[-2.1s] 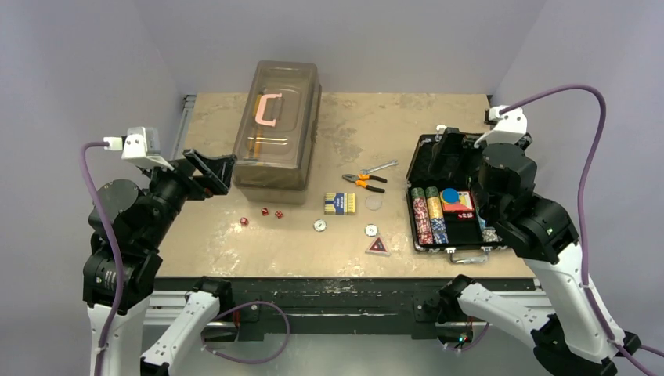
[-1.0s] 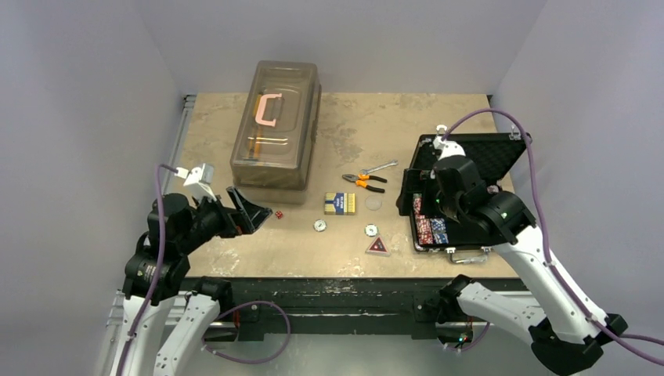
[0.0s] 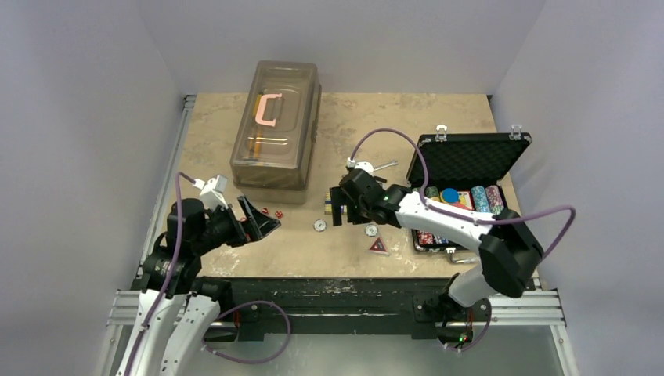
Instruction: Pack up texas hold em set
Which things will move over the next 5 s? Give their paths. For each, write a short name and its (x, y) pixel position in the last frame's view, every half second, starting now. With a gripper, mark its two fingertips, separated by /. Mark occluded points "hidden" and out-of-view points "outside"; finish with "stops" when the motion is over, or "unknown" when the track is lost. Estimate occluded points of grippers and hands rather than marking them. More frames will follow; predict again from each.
blue and yellow card box: (340, 204) (340, 204) (340, 204) (338, 208) (332, 213) (333, 214) (332, 215) (331, 216) (330, 216) (334, 216) (370, 210)
robot's left gripper: (259, 228)/(279, 222) (252, 223)/(274, 221) (252, 224)/(275, 222) (255, 222)/(277, 220) (256, 193)/(279, 192) (252, 176)/(278, 178) (240, 177)/(267, 182) (239, 177)/(267, 181) (239, 177)/(267, 181) (240, 177)/(267, 181) (247, 173)/(273, 173)
robot's right gripper: (334, 218)/(363, 215) (328, 198)/(351, 192) (326, 200)/(344, 188) (327, 221)/(345, 206) (323, 215)/(346, 203) (321, 215)/(341, 202) (323, 219)/(342, 206) (321, 219)/(340, 205) (322, 217)/(339, 205) (325, 214)/(340, 205) (348, 200)/(367, 196)

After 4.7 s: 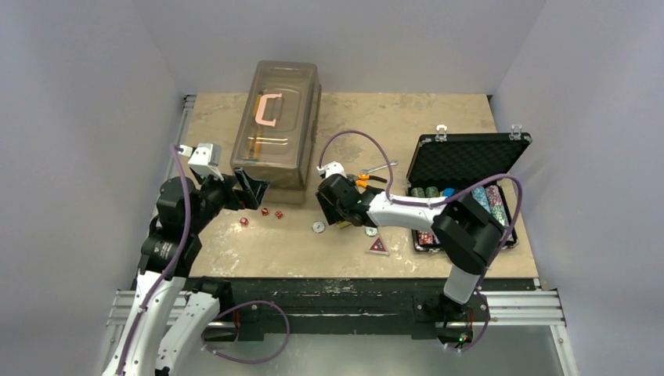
blue and yellow card box: (339, 216) (399, 205) (454, 211) (461, 224) (462, 229) stops
robot's left gripper: (241, 178)/(268, 181) (251, 161)/(277, 162) (257, 168)/(281, 170) (260, 169)/(284, 171) (274, 179)/(295, 180) stops
robot's right gripper: (332, 212)/(348, 204) (390, 196)/(409, 201) (455, 199)/(468, 215) (468, 216)/(475, 234) (466, 221)/(470, 238) (466, 221)/(470, 238) (465, 222)/(469, 238) (463, 223)/(467, 239) (461, 223)/(465, 240) (460, 222)/(465, 241) (460, 215)/(473, 242)

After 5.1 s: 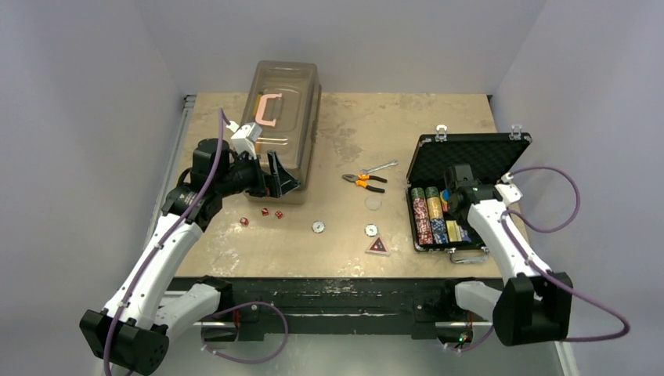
red die: (244, 221) (244, 221) (244, 221) (244, 221) hidden (244, 221) (244, 221) (244, 221) (252, 223) (313, 232) (326, 219)
robot's left gripper: (278, 180)/(299, 183) (279, 180)/(301, 184) (282, 180)/(303, 185) (246, 174)/(273, 174) (231, 247)/(250, 232) (236, 243)/(247, 224) (239, 233)/(246, 215) (242, 231)/(245, 221) (247, 225)/(248, 224) (316, 235)/(317, 233) (326, 218)/(326, 216)
robot's right gripper: (463, 210)/(480, 237) (418, 192)/(446, 204) (373, 213)/(402, 213) (331, 224)/(357, 217) (327, 221)/(353, 212) (340, 225)/(366, 215) (341, 226)/(368, 215) (342, 224)/(369, 214) (345, 224)/(372, 214) (345, 230)/(365, 216) (334, 238)/(343, 221)

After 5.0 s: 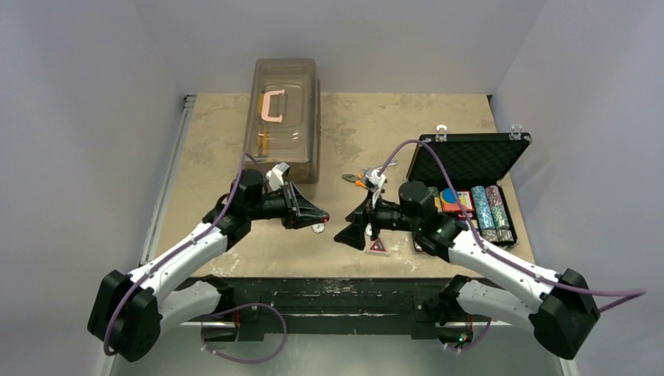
red die: (326, 219) (326, 219) (326, 219) (327, 218) hidden hidden (453, 217) (455, 215) stops
robot's left gripper: (326, 218)/(327, 216) (325, 219)/(326, 218) (325, 219)/(326, 218) (325, 219)/(326, 218) (310, 223)/(323, 211) (269, 175)/(294, 179) (261, 172)/(289, 181) (264, 179)/(291, 191) stops
robot's right gripper: (335, 237)/(344, 220) (327, 229)/(330, 217) (322, 224)/(323, 216) (322, 222)/(322, 218) (341, 211)/(343, 209) (430, 207)/(434, 209) (451, 216)/(453, 219) (452, 215)/(454, 218) (452, 214)/(454, 218) (454, 210)/(456, 220) (460, 218)/(462, 225)

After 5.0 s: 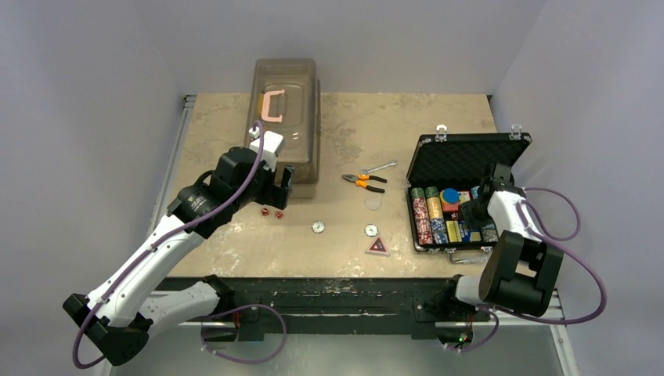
robot's left gripper: (263, 178)/(291, 190) (264, 178)/(292, 190) (265, 178)/(292, 190) (265, 179)/(292, 191) (265, 179)/(292, 191) (267, 181)/(294, 193) (270, 196)/(298, 201) (269, 234)/(288, 226) (275, 220)/(286, 214) (276, 215)/(281, 212) (279, 216)/(282, 214)
robot's right gripper: (460, 219)/(462, 224) (458, 208)/(458, 208) (456, 213)/(456, 213) (460, 211)/(460, 211) (462, 211)/(462, 211) (467, 193)/(474, 200) (399, 206)/(421, 215) (373, 213)/(394, 215) (374, 213)/(395, 214) (376, 213)/(398, 212) (377, 219)/(398, 219)

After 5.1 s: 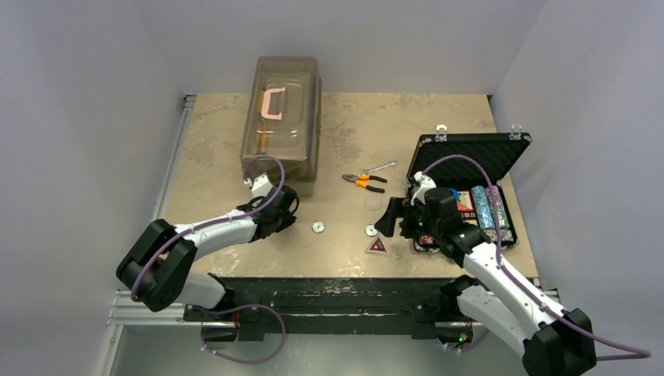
red die: hidden (328, 233) (358, 237) (361, 242) (333, 231) (322, 233) (319, 236) (319, 235) hidden hidden hidden
robot's left gripper: (287, 220)/(290, 219) (332, 229)/(335, 228) (358, 235)/(360, 234) (362, 238)/(364, 238) (330, 227)/(331, 225) (323, 234)/(324, 231) (322, 235)/(322, 232) (322, 234)/(322, 230) (321, 237)/(321, 226) (310, 237)/(317, 221) (308, 159)/(325, 157)
robot's right gripper: (375, 225)/(397, 224) (369, 230)/(388, 228) (373, 237)/(390, 237) (369, 241)/(380, 233) (355, 240)/(365, 231) (335, 249)/(341, 235) (320, 238)/(324, 230) (317, 238)/(319, 232) (319, 234)/(319, 233) (358, 222)/(360, 221) (435, 211)/(437, 212)

